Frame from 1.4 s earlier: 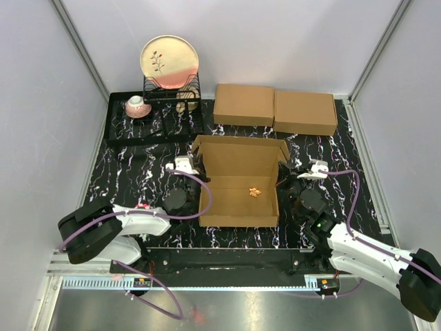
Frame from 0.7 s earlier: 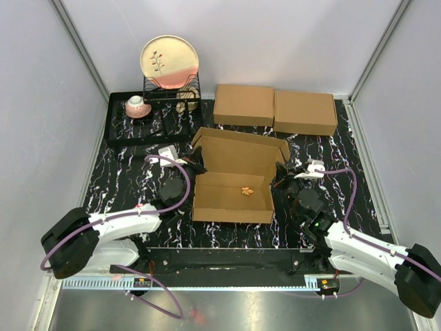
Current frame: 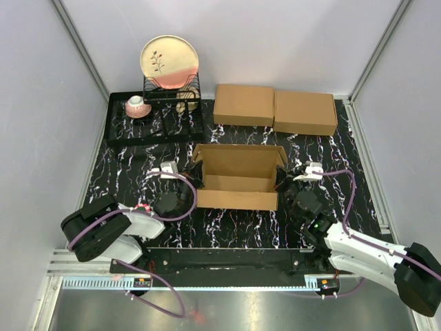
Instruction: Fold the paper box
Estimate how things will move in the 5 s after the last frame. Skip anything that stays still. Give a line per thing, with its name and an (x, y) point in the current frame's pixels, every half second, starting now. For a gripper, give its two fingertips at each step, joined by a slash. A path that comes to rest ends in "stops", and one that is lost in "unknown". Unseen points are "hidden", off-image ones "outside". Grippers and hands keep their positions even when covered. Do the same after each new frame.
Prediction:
brown cardboard box with lid flap: (239, 177) (239, 184) (240, 191) (238, 198) (234, 205) (232, 204) (232, 205) (233, 207) (230, 210) (227, 213) (225, 212)
robot's left gripper: (202, 160)/(202, 160) (203, 165)/(203, 165) (203, 172)/(203, 172) (204, 177)/(204, 177) (197, 181)/(203, 182) (171, 184)/(179, 184) (172, 160)/(188, 160) (197, 170)/(211, 172) (203, 186)/(213, 187) (194, 195)/(204, 194) (191, 198)/(200, 196)
robot's right gripper: (279, 165)/(279, 165) (279, 168)/(284, 169) (283, 172)/(298, 173) (295, 156)/(312, 156) (253, 178)/(265, 175) (249, 190)/(258, 187) (246, 193)/(252, 191) (253, 191)/(262, 189) (252, 196)/(261, 194) (247, 204)/(253, 204) (244, 207)/(250, 207)

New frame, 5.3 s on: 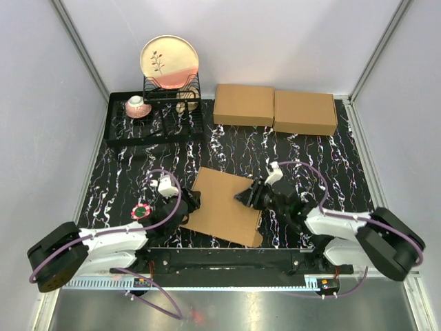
brown cardboard box with lid flap: (223, 206) (231, 195) (232, 194) (230, 193) (230, 192) (229, 190) (231, 196) (233, 197) (234, 196) (234, 194) (235, 187)
robot's left gripper: (189, 195)/(199, 192) (183, 182)/(196, 178) (177, 181)/(192, 175) (190, 182)/(198, 179) (196, 178)/(201, 176) (196, 177)/(201, 176) (193, 178)/(204, 175) (215, 202)/(217, 202) (224, 240)/(224, 240) (230, 230)/(230, 230) (213, 202)/(213, 202)
robot's right gripper: (236, 196)/(242, 197) (245, 172)/(256, 174) (260, 180)/(276, 182) (256, 180)/(268, 181) (258, 181)/(263, 182) (258, 181)/(263, 183) (259, 182)/(274, 186) (252, 152)/(262, 153) (246, 158)/(254, 158) (256, 176)/(264, 177) (263, 183)/(272, 185)

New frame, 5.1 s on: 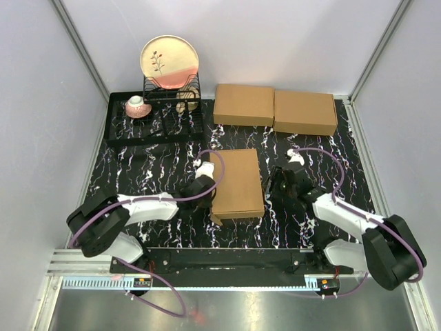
brown cardboard box with lid flap: (236, 184) (233, 185) (235, 184) (238, 184) (235, 184) (234, 184) (231, 180) (230, 174) (236, 174) (236, 173) (233, 168)
robot's left gripper: (208, 196)/(208, 196) (178, 190)/(186, 187) (199, 187)/(207, 185) (205, 186)/(212, 184) (178, 173)/(186, 169) (175, 182)/(183, 177) (174, 183)/(183, 179) stops
robot's right gripper: (263, 185)/(274, 188) (259, 171)/(273, 174) (253, 178)/(265, 181) (252, 179)/(262, 181) (266, 156)/(273, 156) (259, 178)/(259, 178) (257, 173)/(257, 173) (254, 168)/(254, 168) (267, 173)/(267, 173) (267, 170)/(267, 170) (263, 166)/(263, 166)

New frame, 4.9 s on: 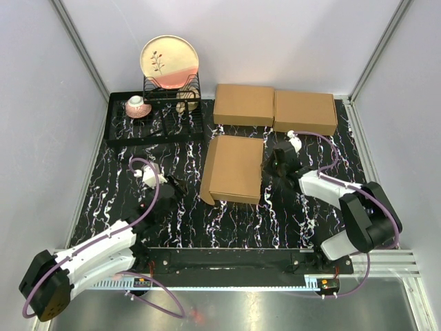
brown cardboard box with lid flap: (233, 169) (229, 164) (229, 164) (226, 166) (221, 175) (222, 175) (222, 175) (219, 176) (219, 176) (220, 175) (229, 165)
robot's left gripper: (175, 185)/(184, 181) (179, 183)/(193, 176) (203, 160)/(217, 156) (200, 175)/(211, 170) (182, 182)/(194, 176) (174, 186)/(187, 179) (186, 185)/(197, 179) (182, 187)/(195, 181) (167, 184)/(180, 176) stops
robot's right gripper: (264, 167)/(264, 167) (260, 164)/(260, 164) (259, 163)/(259, 163) (251, 162)/(251, 162) (250, 172)/(251, 172) (261, 174)/(261, 175) (254, 170)/(255, 170) (254, 164)/(255, 164) (245, 164)/(245, 164) (246, 167)/(246, 167) (256, 168)/(256, 168)

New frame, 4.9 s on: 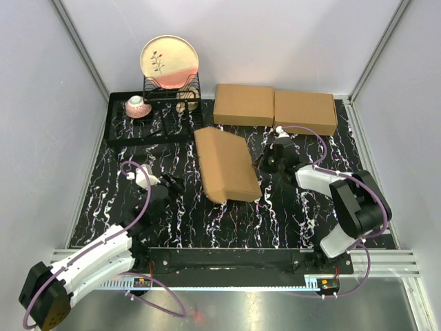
brown cardboard box with lid flap: (227, 166) (249, 159) (246, 159) (245, 159) (245, 159) (244, 162) (245, 175) (246, 188) (246, 197) stops
robot's left gripper: (168, 186)/(181, 179) (170, 186)/(183, 178) (179, 185)/(193, 179) (182, 181)/(196, 175) (174, 176)/(187, 169) (172, 178)/(186, 171) (172, 178)/(186, 171) (169, 182)/(183, 174) (168, 180)/(182, 172) (163, 163)/(178, 156) (178, 155)/(195, 155)
robot's right gripper: (254, 165)/(254, 165) (258, 174)/(258, 174) (259, 175)/(259, 175) (269, 138)/(269, 138) (252, 123)/(252, 123) (231, 131)/(231, 131) (224, 150)/(224, 150) (221, 168)/(221, 168) (223, 171)/(223, 172) (245, 133)/(247, 135) (278, 142)/(282, 144)

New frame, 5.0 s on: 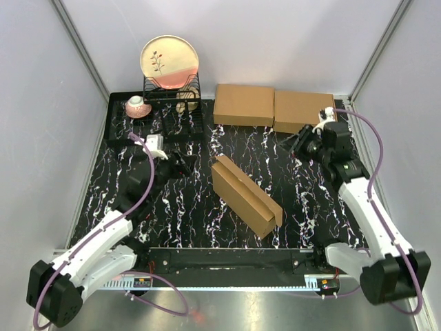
brown cardboard box with lid flap: (246, 197) (246, 197) (246, 197) (246, 197) (246, 197) (246, 197) (243, 193) (238, 182) (232, 168) (228, 161) (228, 170)
robot's left gripper: (179, 155)/(196, 155) (194, 154)/(204, 164) (203, 149)/(211, 160) (210, 149)/(215, 158) (214, 150)/(217, 156) (214, 151)/(217, 156) (217, 153)/(217, 153) (209, 153)/(209, 153) (190, 156)/(190, 156) (186, 157)/(186, 157) (189, 153)/(189, 153)
robot's right gripper: (279, 144)/(283, 146) (282, 153)/(285, 155) (279, 156)/(283, 158) (279, 157)/(282, 158) (279, 156)/(282, 157) (280, 154)/(283, 155) (280, 154)/(283, 155) (280, 154)/(283, 156) (280, 154)/(283, 155) (283, 155)/(287, 156) (282, 156)/(289, 158)

